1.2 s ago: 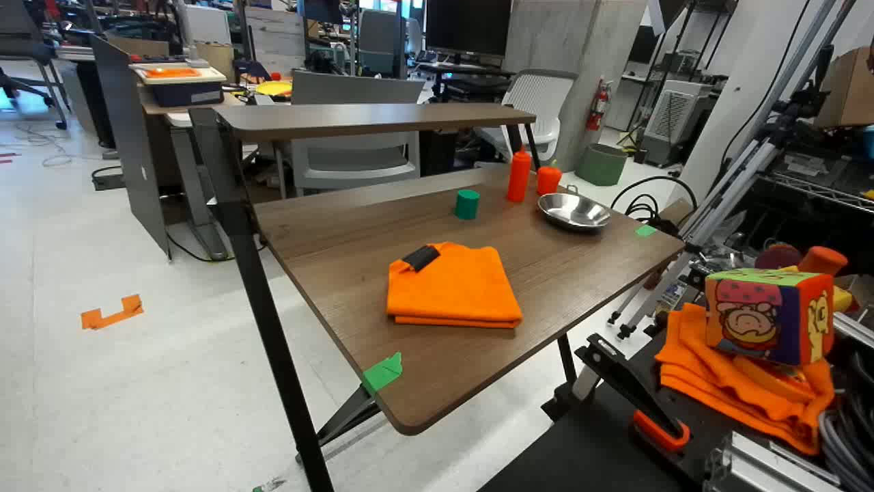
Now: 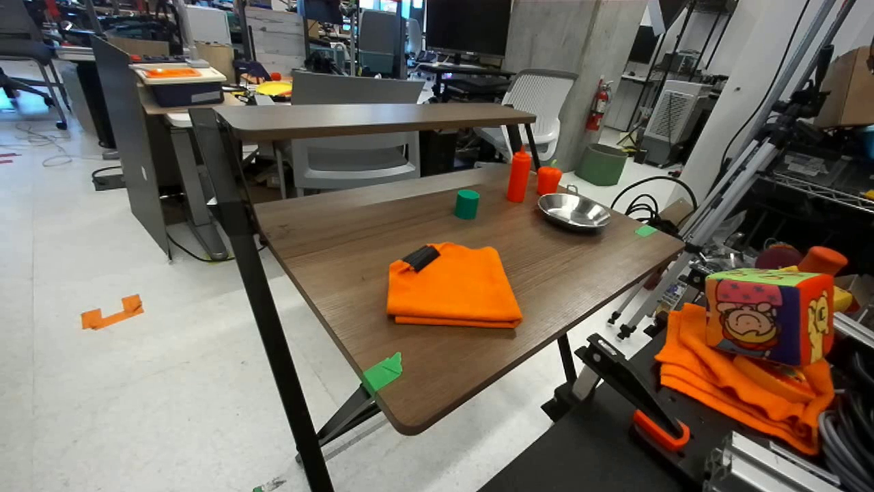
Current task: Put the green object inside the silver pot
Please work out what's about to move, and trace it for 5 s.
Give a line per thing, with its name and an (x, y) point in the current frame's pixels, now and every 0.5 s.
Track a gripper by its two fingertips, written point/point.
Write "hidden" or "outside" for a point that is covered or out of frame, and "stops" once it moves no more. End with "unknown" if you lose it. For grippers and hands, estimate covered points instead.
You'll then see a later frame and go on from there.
small green cylinder: (467, 204) (467, 204) (467, 204) (467, 204) (467, 204) (467, 204) (466, 200) (463, 193) (511, 187) (563, 182) (615, 176)
gripper: outside (683, 40)/(634, 31) (595, 104)/(543, 101) (547, 139)/(495, 136) (512, 176)/(462, 175) (496, 190)/(447, 192) (487, 205)/(449, 207) (476, 200)/(454, 201) (494, 175)/(470, 174) (573, 186)/(548, 182) (627, 185)/(604, 181)

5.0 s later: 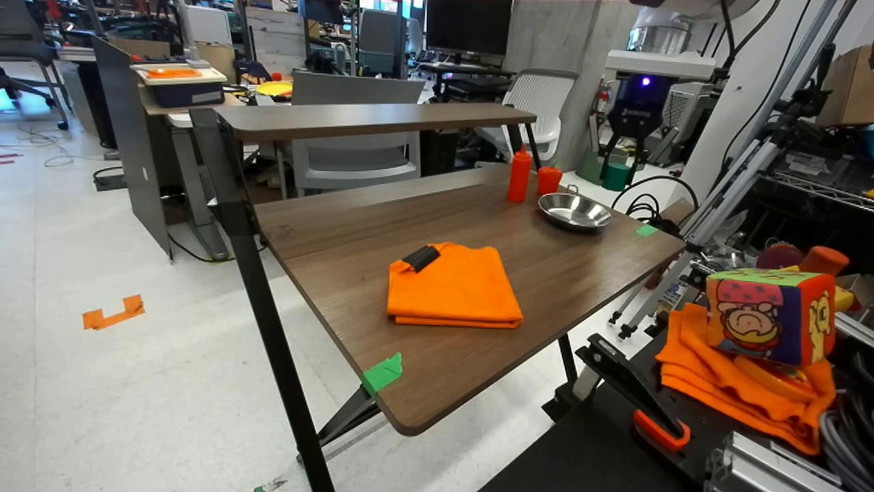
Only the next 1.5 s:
small green cylinder: (615, 176) (592, 194) (580, 208) (578, 209)
gripper: (627, 185)/(604, 181) (601, 201)/(578, 197) (592, 215)/(567, 213) (596, 181)/(548, 173)

